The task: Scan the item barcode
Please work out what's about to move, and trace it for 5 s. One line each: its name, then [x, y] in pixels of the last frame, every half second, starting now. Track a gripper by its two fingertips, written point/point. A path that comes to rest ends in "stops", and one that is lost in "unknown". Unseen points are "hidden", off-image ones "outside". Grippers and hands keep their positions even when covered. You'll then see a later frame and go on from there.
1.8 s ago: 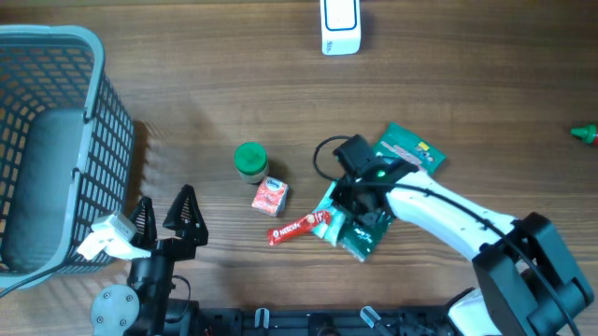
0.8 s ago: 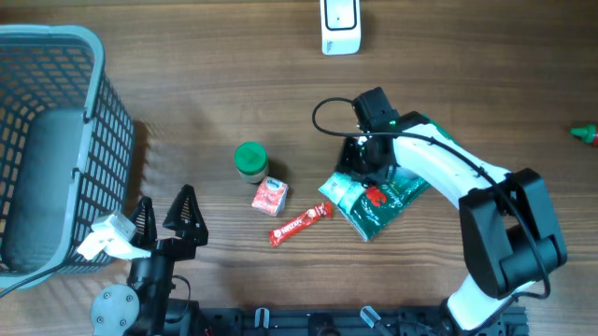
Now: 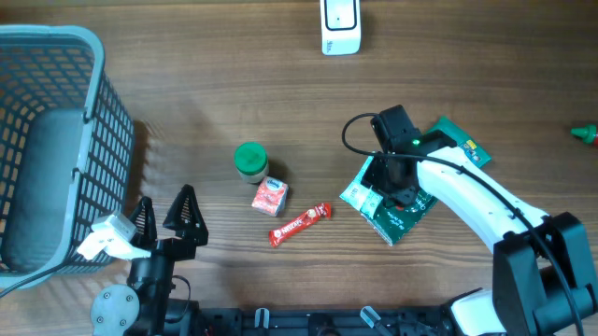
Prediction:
light teal wipes packet: [367, 188] [368, 182] [383, 176] [409, 144] [399, 68] [387, 10] hidden hidden [579, 100] [581, 105] [581, 105]
robot's right gripper: [371, 183]/[389, 194] [379, 176]/[380, 177] [392, 158]/[393, 158] [423, 158]/[424, 158] [412, 39]/[415, 37] outside outside outside [592, 57]/[594, 57] [570, 37]/outside [431, 89]/[456, 124]

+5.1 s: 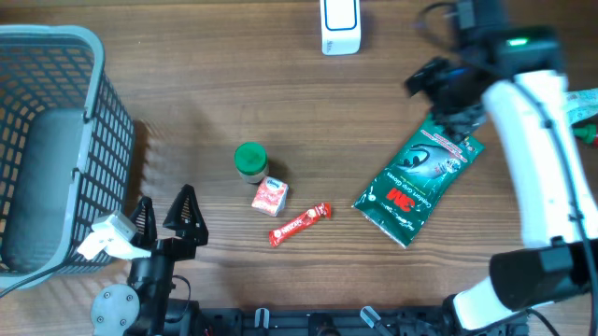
green 3M gloves pack: [420, 179] [420, 179] [409, 166] [393, 176] [381, 200] [369, 195] [344, 191] [336, 187] [327, 183] [305, 183] [308, 186]
robot's right gripper: [411, 98]/[441, 131] [384, 138]/[415, 159] [401, 142]/[415, 154] [375, 151]/[376, 151] [336, 187]/[378, 181] [371, 198]/[372, 198] [319, 211]/[320, 211] [298, 199]/[298, 199] [325, 195]/[327, 195] [302, 194]/[303, 194] [280, 202]/[314, 177]

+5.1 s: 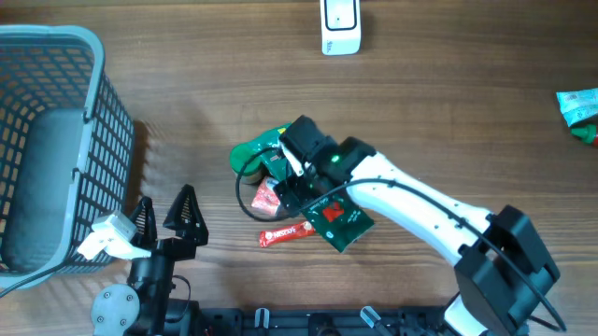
green 3M gloves pack: [310, 187] [310, 187] [322, 181] [333, 176] [340, 173] [340, 173] [342, 161] [354, 119] [396, 81] [393, 50] [385, 28]
robot's right gripper: [286, 200]/[323, 175] [289, 200]/[326, 178] [323, 184]/[323, 184] [344, 187]/[344, 187] [342, 196]/[342, 196] [340, 193]/[340, 193] [340, 191]/[340, 191] [352, 135]/[353, 135] [402, 89]/[403, 89] [398, 43]/[399, 43] [384, 24]/[384, 23]

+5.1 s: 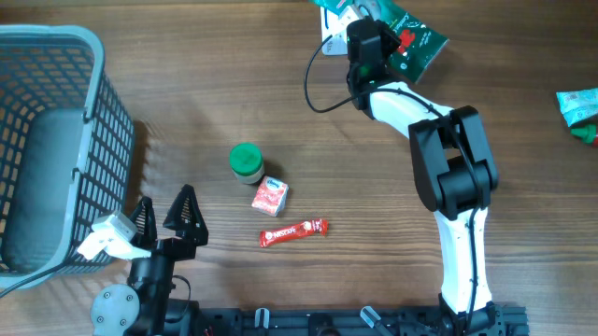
green 3M gloves pack: [385, 24] [454, 44] [524, 65] [539, 83] stops
small jar with green lid: [247, 163] [247, 163] [247, 163] [247, 163] [247, 163] [247, 163] [247, 163] [262, 159] [295, 147] [313, 142] [314, 144]
robot's right gripper: [383, 24]/[383, 24] [410, 25]/[411, 25] [541, 67]/[546, 68] [536, 41]/[580, 63] [342, 55]/[373, 88] [259, 130]/[289, 167] [230, 139]/[261, 172] [242, 152]/[265, 170] [294, 138]/[324, 136] [301, 160]/[336, 145] [302, 103]/[326, 143]

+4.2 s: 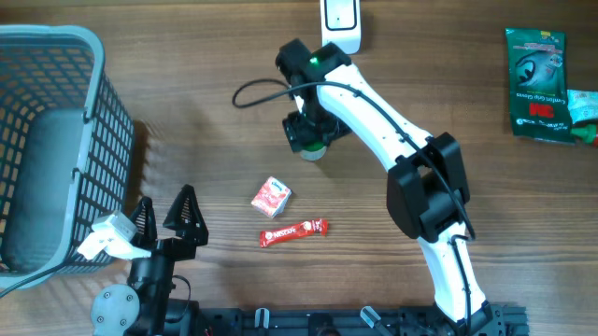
small jar with green lid: [312, 141] [313, 143] [315, 145] [316, 147] [319, 146] [322, 145] [325, 144] stops
robot's right gripper: [300, 151]/[332, 139] [294, 135]/[341, 134] [301, 115]/[317, 155] [306, 137]/[319, 163] [309, 153]/[344, 145] [330, 106]/[372, 138] [316, 118]/[330, 158] [315, 127]/[330, 162] [311, 142]/[346, 148] [304, 114]/[346, 136] [316, 128]/[337, 163]

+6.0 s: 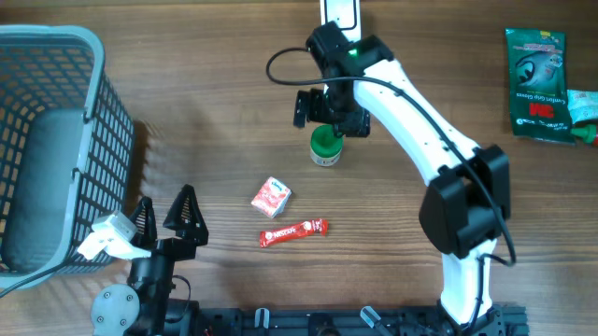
small jar with green lid: [326, 146] [326, 146] [333, 150] [342, 155] [356, 216] [364, 181] [370, 120] [377, 58] hidden hidden hidden
robot's right gripper: [301, 125]/[346, 133] [308, 138]/[350, 149] [311, 149]/[341, 155] [319, 156]/[347, 160] [336, 209]/[365, 214] [335, 247]/[360, 260] [332, 169]/[358, 177] [362, 58]/[394, 66] [334, 15]/[364, 16] [337, 7]/[365, 7] [555, 75]/[577, 99]

